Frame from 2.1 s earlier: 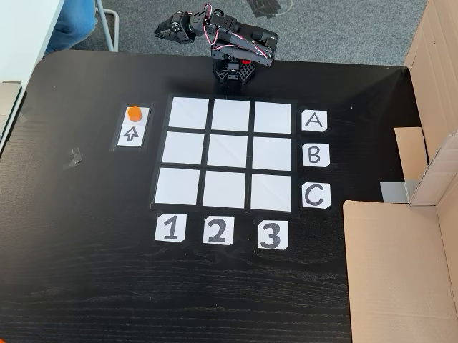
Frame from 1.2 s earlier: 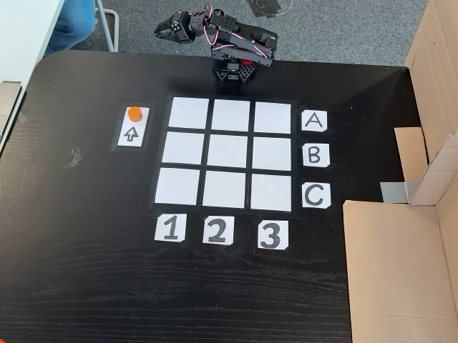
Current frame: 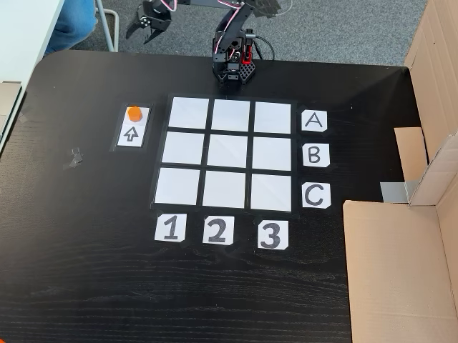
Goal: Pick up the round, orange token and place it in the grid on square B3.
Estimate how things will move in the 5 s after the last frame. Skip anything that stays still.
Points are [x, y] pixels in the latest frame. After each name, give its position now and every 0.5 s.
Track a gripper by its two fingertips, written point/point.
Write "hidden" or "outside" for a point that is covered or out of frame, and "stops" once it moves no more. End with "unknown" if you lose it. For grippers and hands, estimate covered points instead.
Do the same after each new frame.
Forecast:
round orange token: [135, 114] [135, 114] [135, 114] [135, 114] [135, 114] [135, 114] [135, 114] [134, 114] [132, 97] [159, 95] [227, 114]
gripper: [143, 43]/[131, 40] [136, 54]/[114, 60] [131, 70]/[111, 84] [137, 90]/[119, 109] [140, 100]/[123, 121] [138, 106]/[120, 126] [139, 109]/[122, 130] [138, 113]/[134, 118] [126, 96]/[120, 101] [152, 92]/[150, 96] [238, 112]/[240, 116]

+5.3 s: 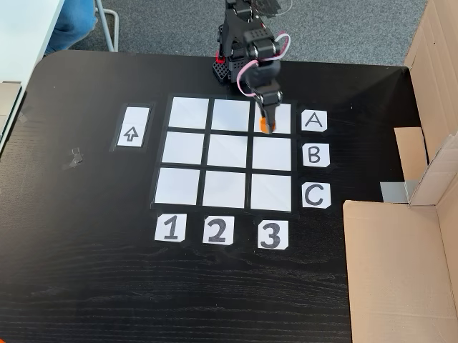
round orange token: [268, 125] [268, 142] [270, 148] [273, 151] stops
gripper: [265, 125]/[268, 130] [268, 140]/[270, 147] [268, 145]/[270, 152] [272, 148]/[274, 155] [271, 148]/[276, 168] [257, 138]/[257, 153] [170, 98]/[156, 90] [146, 34]/[146, 34] [155, 33]/[155, 33] stops

